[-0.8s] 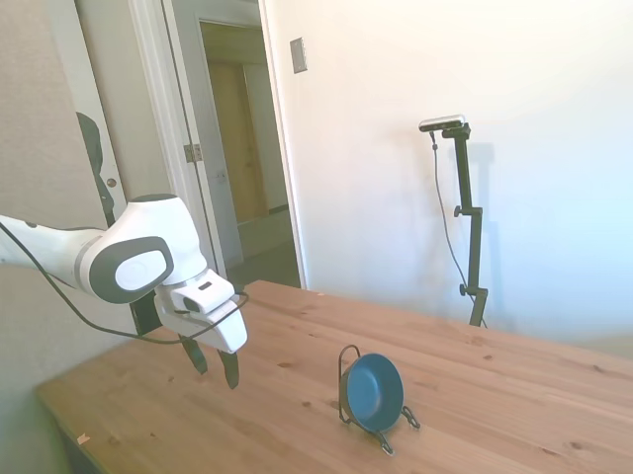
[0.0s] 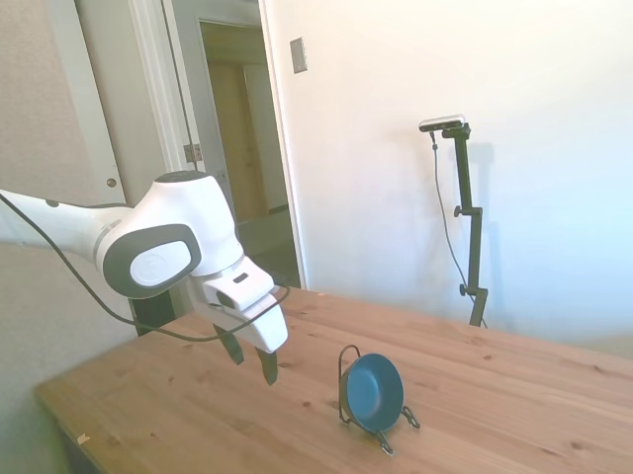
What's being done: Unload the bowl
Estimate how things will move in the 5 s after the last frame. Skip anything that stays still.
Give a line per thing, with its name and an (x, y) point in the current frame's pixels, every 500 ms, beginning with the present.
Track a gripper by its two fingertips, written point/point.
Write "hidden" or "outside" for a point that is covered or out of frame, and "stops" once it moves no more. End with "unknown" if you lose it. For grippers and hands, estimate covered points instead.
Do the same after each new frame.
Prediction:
gripper: (269, 378)/(239, 360) (328, 375)/(286, 358) (337, 371)/(294, 355) (357, 379)/(311, 362) (360, 387)/(313, 371) (358, 388)/(312, 373) (360, 392)/(315, 377) (363, 395)/(322, 379) (355, 394)/(331, 384) (345, 387)/(340, 385) (345, 371)/(345, 371)

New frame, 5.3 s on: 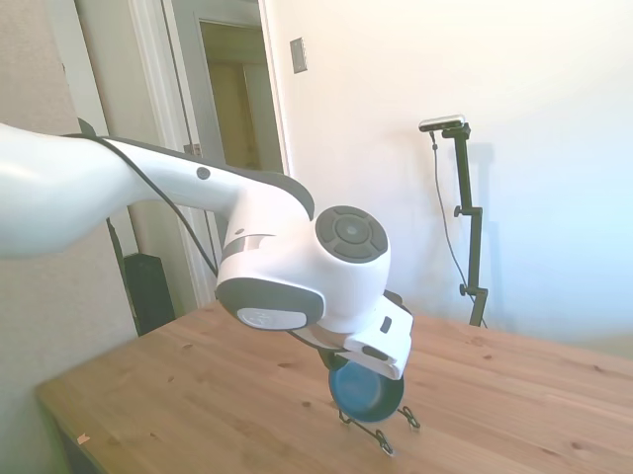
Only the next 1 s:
blue bowl: (366, 386) (315, 395) (282, 407)
gripper: (330, 366)/(330, 366) (284, 375)/(284, 375) (243, 396)/(243, 396)

